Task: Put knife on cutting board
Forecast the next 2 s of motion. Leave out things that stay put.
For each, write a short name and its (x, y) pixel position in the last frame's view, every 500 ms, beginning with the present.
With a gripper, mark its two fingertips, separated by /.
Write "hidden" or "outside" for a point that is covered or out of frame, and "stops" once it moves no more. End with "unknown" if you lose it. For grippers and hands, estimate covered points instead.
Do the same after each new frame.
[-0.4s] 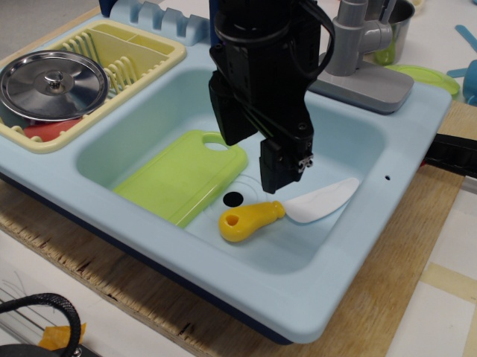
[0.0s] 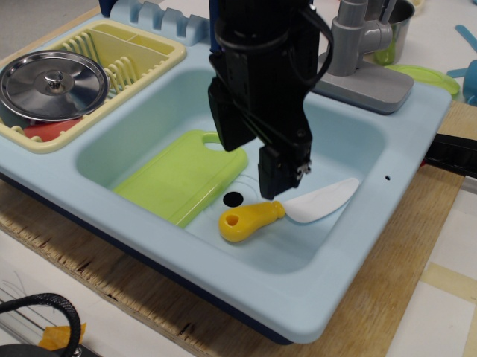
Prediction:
toy knife with yellow handle and white blade: (289, 210) (289, 210) (289, 210) (281, 212) (265, 160)
black robot gripper: (232, 148)/(269, 196) (230, 181)/(262, 226) (230, 208)/(256, 242) (227, 211)/(246, 238) (212, 161)/(230, 186)

